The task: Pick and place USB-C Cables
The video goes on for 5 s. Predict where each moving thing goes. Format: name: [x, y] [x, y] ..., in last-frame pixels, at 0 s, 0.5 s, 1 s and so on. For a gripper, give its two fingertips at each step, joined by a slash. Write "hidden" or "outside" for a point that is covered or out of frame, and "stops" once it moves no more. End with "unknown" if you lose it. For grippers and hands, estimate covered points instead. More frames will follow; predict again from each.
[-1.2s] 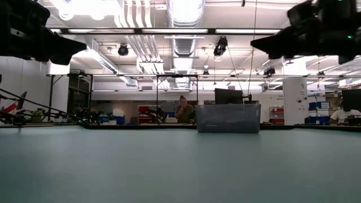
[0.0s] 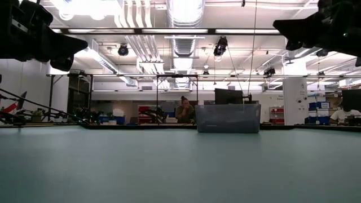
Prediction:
robot's left gripper: [84, 49]/[84, 49] [85, 54]/[85, 54] [86, 65]/[86, 65] [86, 73]/[86, 73] [86, 79]/[86, 79] [85, 83]/[85, 83] stops
robot's right gripper: [272, 26]/[272, 26] [277, 23]/[277, 23] [286, 13]/[286, 13] [279, 23]/[279, 23] stops

